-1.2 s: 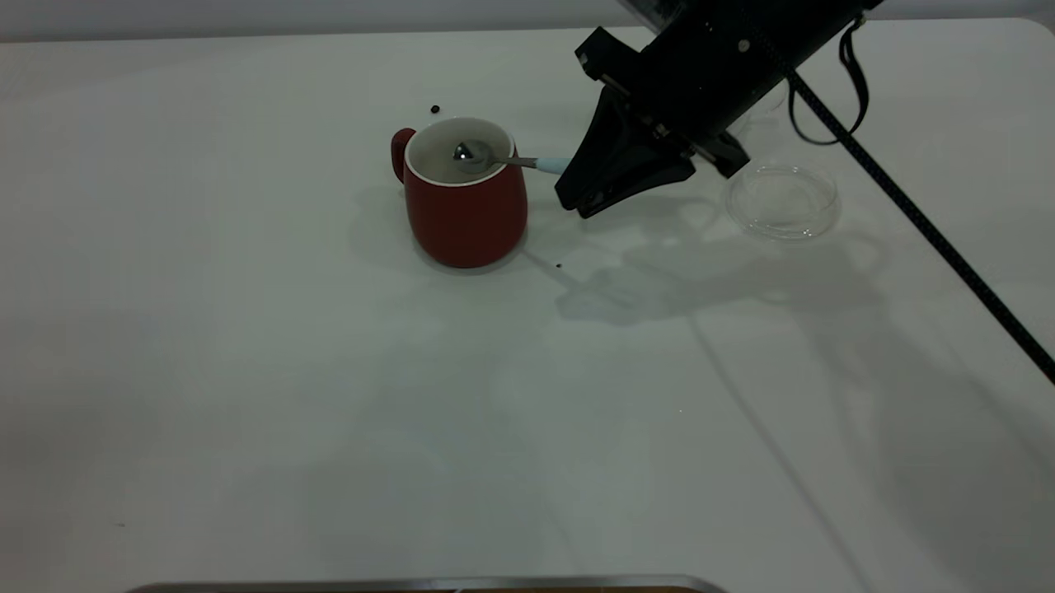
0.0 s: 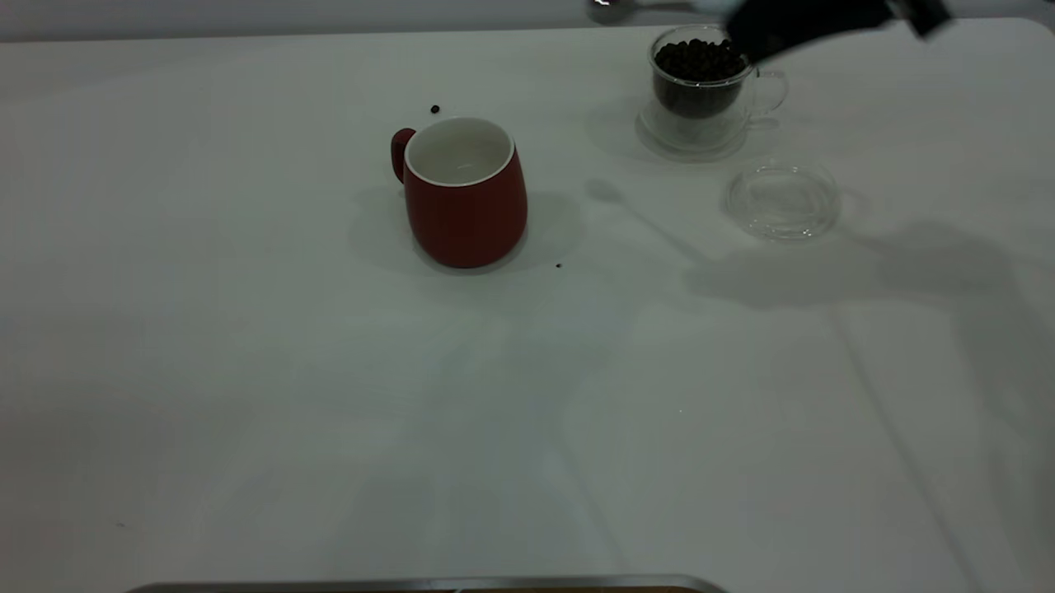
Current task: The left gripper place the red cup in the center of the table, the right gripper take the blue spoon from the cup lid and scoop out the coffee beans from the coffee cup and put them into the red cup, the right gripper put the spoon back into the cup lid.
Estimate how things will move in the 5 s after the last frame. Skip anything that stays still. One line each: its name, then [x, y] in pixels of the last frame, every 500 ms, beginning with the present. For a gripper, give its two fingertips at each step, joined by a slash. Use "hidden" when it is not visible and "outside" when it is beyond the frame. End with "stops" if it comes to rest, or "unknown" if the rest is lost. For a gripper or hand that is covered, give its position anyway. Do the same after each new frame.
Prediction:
blue-handled metal spoon: [658, 7] [801, 90] [827, 130] [825, 159] [823, 188] [810, 198] [792, 195] [777, 197] stops
clear glass cup lid: [783, 199] [783, 199] [783, 197] [783, 194] [783, 191] [788, 184] [788, 184] [786, 186] [789, 182] stops
robot's right gripper: [729, 35]/[737, 43] [859, 121]/[866, 130] [860, 195]/[866, 205] [841, 206]/[847, 216] [824, 216]/[829, 226] [787, 235]/[792, 245] [771, 242]/[775, 252] [753, 233]/[756, 243] [747, 232]/[750, 242] [748, 221]/[751, 231] [749, 217]/[752, 227]

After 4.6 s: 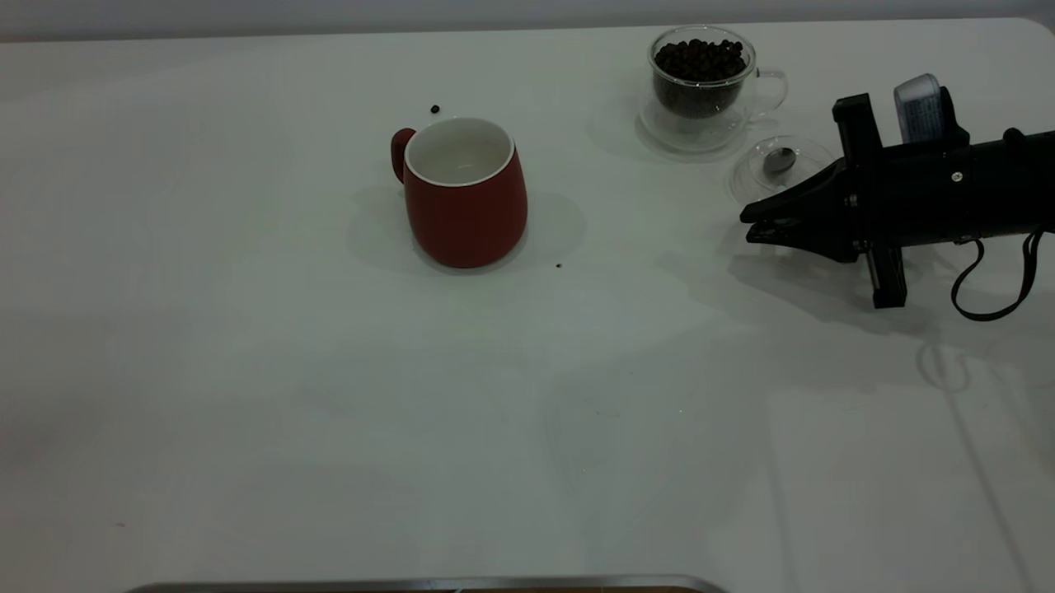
robot's right gripper: [749, 218]/[751, 229] [749, 217]/[752, 227] [750, 217]/[752, 229] [748, 227]/[751, 239] [747, 224]/[752, 242] [744, 216]/[752, 245] [740, 196]/[749, 239] [738, 192]/[752, 246] [802, 102]/[836, 146] outside outside

